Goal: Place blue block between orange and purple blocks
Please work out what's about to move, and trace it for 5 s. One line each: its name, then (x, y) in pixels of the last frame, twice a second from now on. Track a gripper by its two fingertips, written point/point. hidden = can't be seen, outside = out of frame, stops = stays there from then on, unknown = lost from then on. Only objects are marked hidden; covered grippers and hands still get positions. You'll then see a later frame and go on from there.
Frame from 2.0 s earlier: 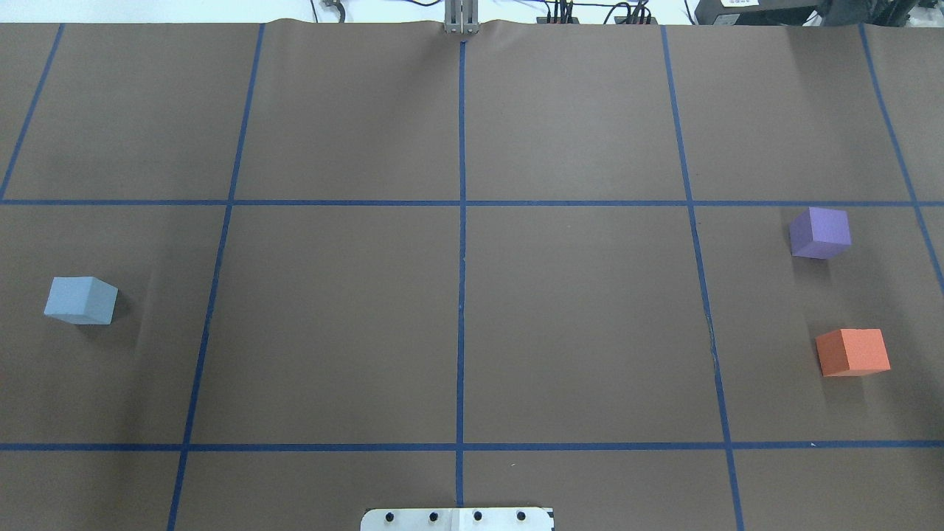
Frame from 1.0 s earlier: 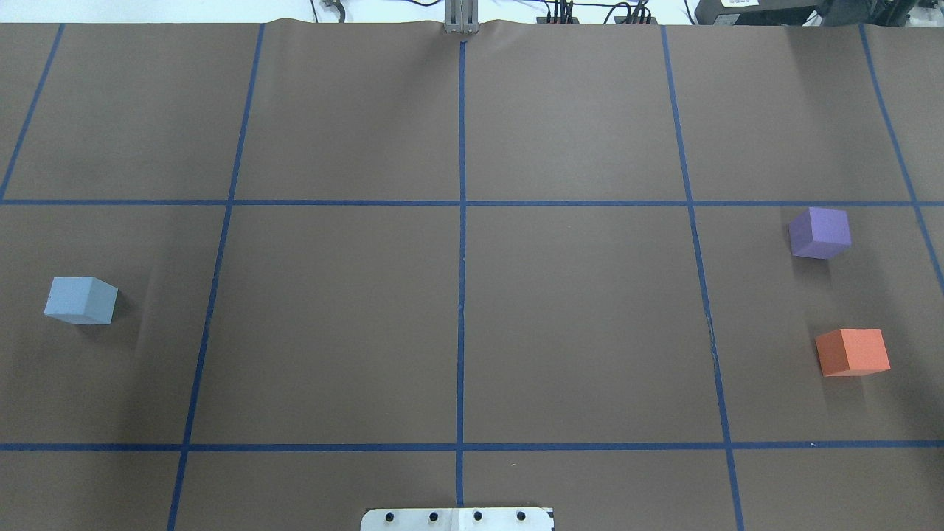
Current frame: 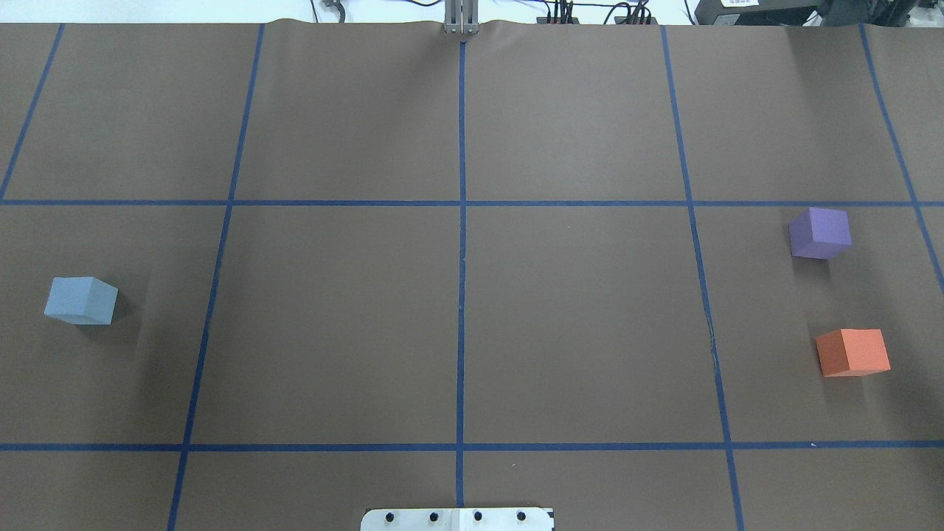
light blue block: (81, 301) (81, 301) (81, 301) (81, 301) (73, 302) (84, 297) (190, 240) (378, 255) (421, 254) (454, 251) (461, 251)
robot's left gripper: outside outside/(39, 216) (43, 250)/(88, 258) (52, 285)/(100, 292) (50, 294)/(96, 301) (75, 288)/(104, 293) (177, 233)/(205, 236) (361, 246)/(391, 246) (472, 262)/(503, 261) (457, 245)/(488, 244) (443, 246)/(492, 244)

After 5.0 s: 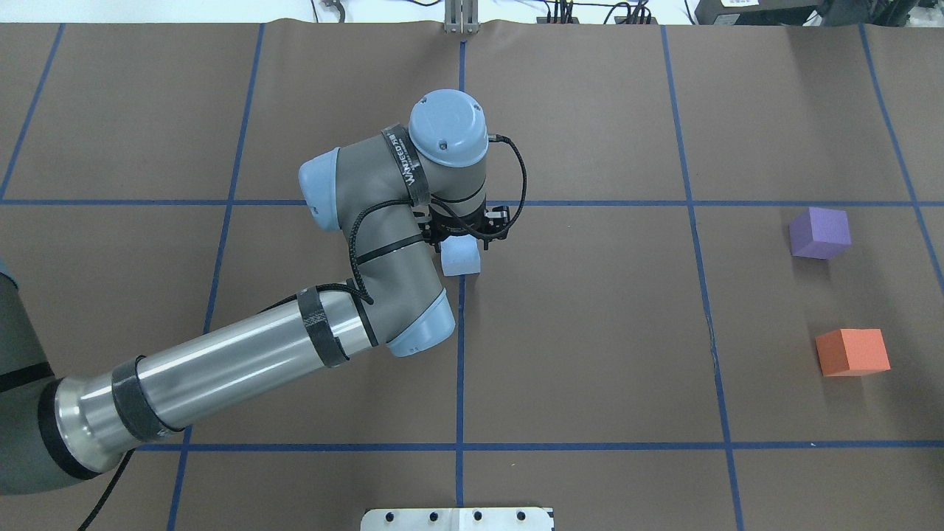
light blue block: (460, 251) (459, 249) (459, 249) (459, 249) (459, 249) (459, 249) (459, 249) (459, 250) (462, 251) (464, 252) (549, 239)
robot's left gripper: (443, 245)/(494, 242) (371, 213)/(431, 218) (140, 163)/(194, 185) outside outside outside stops
robot's right gripper: outside outside (943, 91)/outside (773, 87)/(831, 71) (702, 124)/(757, 102) (621, 184)/(671, 166) (523, 234)/(580, 219) (447, 236)/(504, 223) (440, 242)/(493, 229) (447, 249)/(484, 239) (463, 215)/(494, 209)

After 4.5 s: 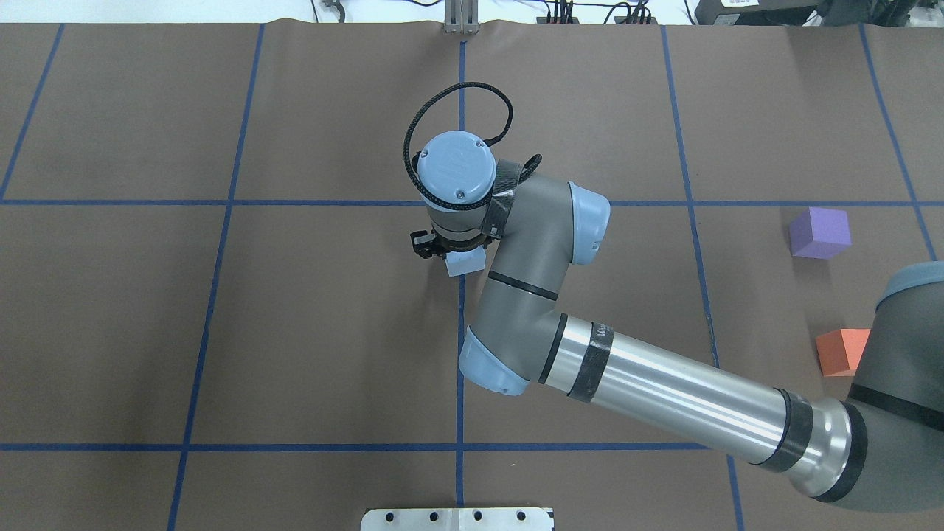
light blue block: (465, 252) (557, 237) (650, 223) (739, 221) (823, 248) (854, 262) (854, 286) stops
robot's right gripper: (447, 248)/(482, 239) (472, 211)/(503, 205) (613, 186)/(643, 181) (746, 219)/(778, 212) (836, 250)/(868, 244) (843, 257)/(883, 249) (827, 260)/(873, 254) (822, 248)/(882, 240) outside outside outside

